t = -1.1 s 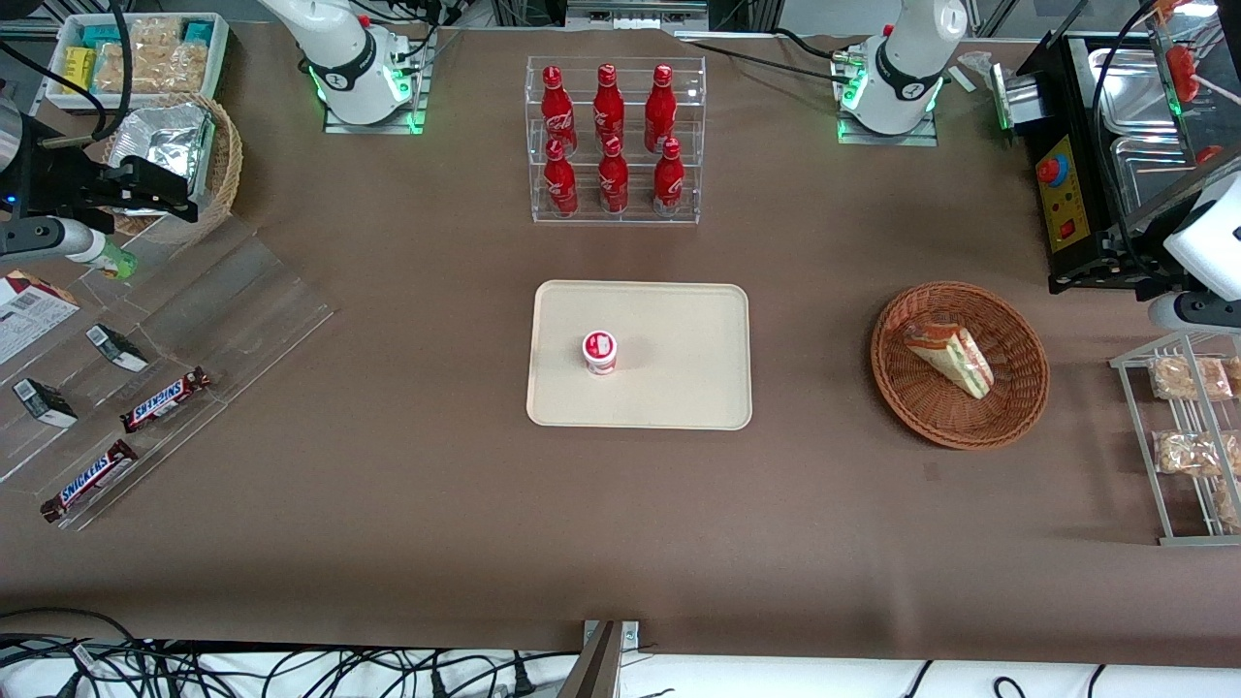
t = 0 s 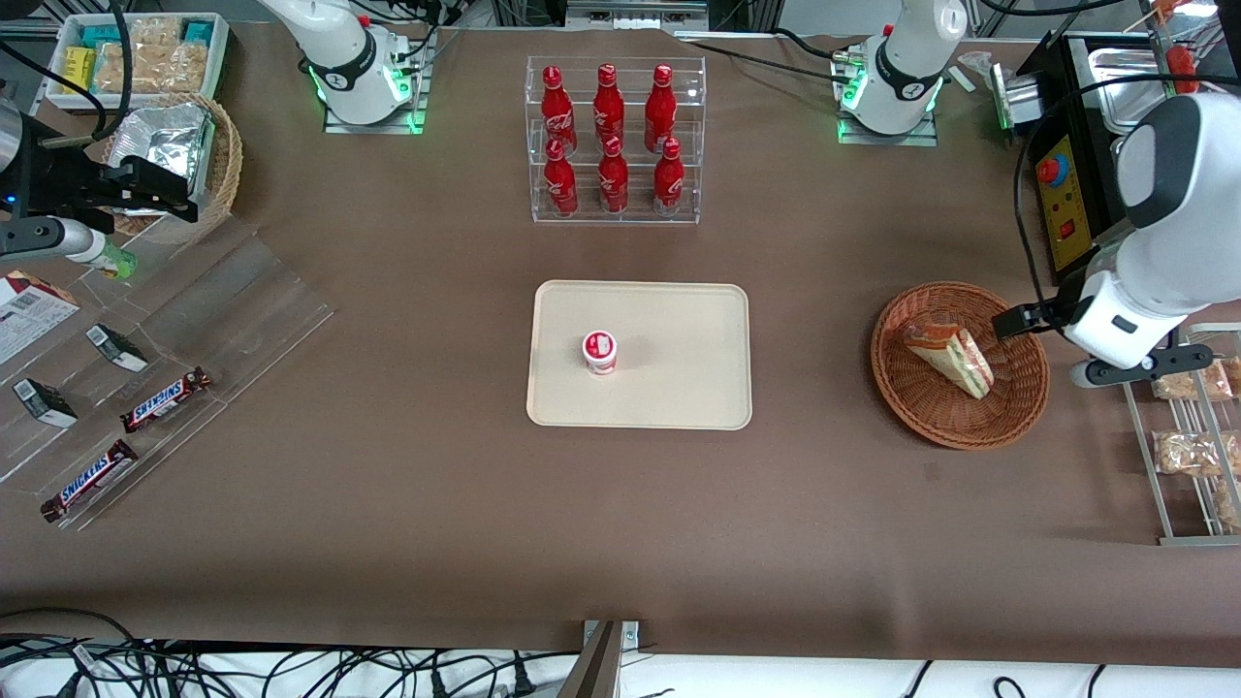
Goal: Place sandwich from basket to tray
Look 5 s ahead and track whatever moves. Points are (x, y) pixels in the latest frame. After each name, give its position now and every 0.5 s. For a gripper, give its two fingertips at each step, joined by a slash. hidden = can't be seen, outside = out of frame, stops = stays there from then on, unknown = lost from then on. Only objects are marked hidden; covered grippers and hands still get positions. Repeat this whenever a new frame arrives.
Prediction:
wrapped triangular sandwich: (952, 357) (952, 357) (952, 357) (952, 357) (952, 357) (952, 357) (959, 356) (975, 351) (945, 343) (858, 340) (778, 338)
gripper: (1000, 333)/(1066, 320) (967, 351)/(1018, 323) (952, 358)/(996, 327) (943, 357)/(986, 327) (937, 364)/(976, 335) (937, 363)/(960, 345) (944, 360)/(952, 354) (973, 347)/(981, 342) (975, 328)/(985, 323) (880, 315)/(891, 315) (772, 308)/(782, 311)

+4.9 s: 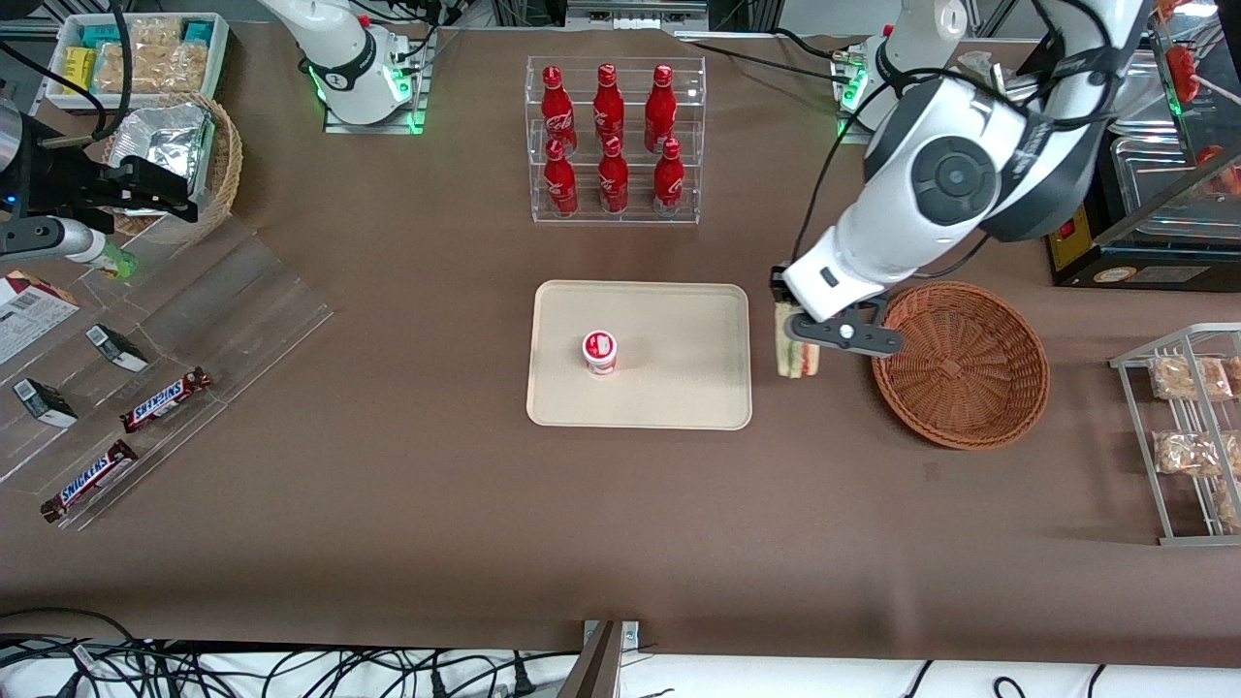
wrapped triangular sandwich: (797, 337) (732, 341) (703, 347) stops
gripper: (795, 307)/(805, 309) (727, 311)/(737, 314) (702, 327)/(711, 329) (697, 332)/(707, 334) (684, 331)/(718, 336) (697, 346)/(752, 349) (804, 344)/(872, 332) (857, 316)/(928, 296) (952, 311)/(1027, 296) (1022, 279)/(1103, 278) (1043, 269)/(1124, 274)

